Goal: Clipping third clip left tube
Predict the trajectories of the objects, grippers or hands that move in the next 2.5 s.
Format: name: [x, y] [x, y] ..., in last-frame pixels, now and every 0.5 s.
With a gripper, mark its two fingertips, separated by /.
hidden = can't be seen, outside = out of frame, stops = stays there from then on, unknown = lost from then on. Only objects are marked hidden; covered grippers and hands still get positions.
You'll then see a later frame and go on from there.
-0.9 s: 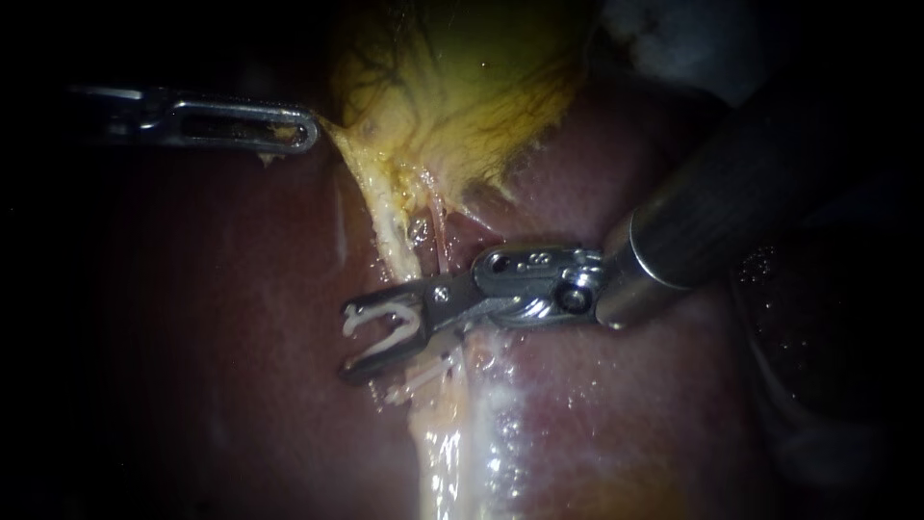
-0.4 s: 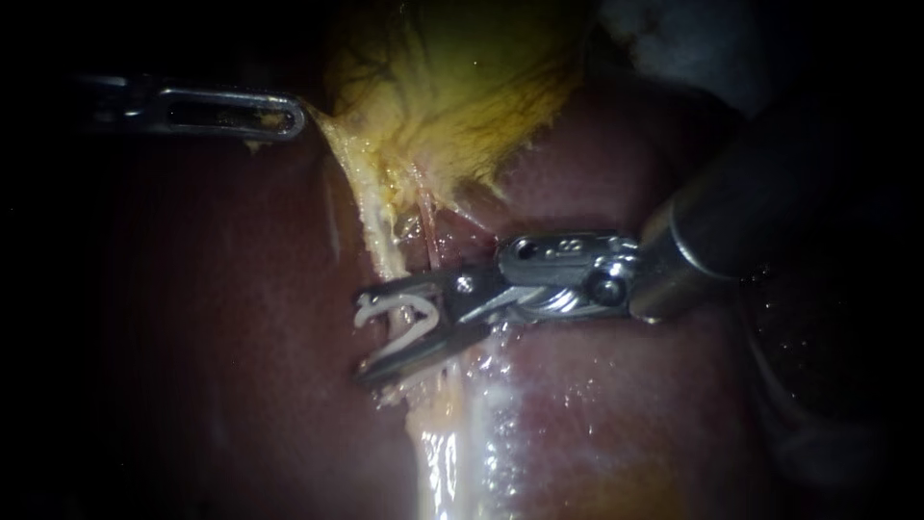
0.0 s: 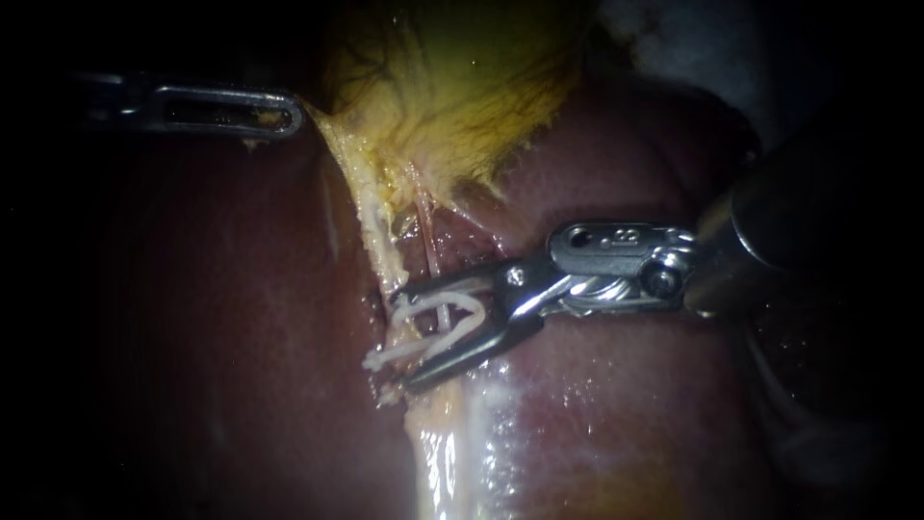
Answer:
white surgical clip: [442, 322] [461, 315] [432, 308] [397, 303] [376, 276] [367, 280]
right gripper: [394, 299]/[404, 387] [419, 292]/[430, 368] [394, 295]/[396, 348] [351, 292]/[364, 340] [332, 266]/[341, 301] [325, 280]/[323, 293]

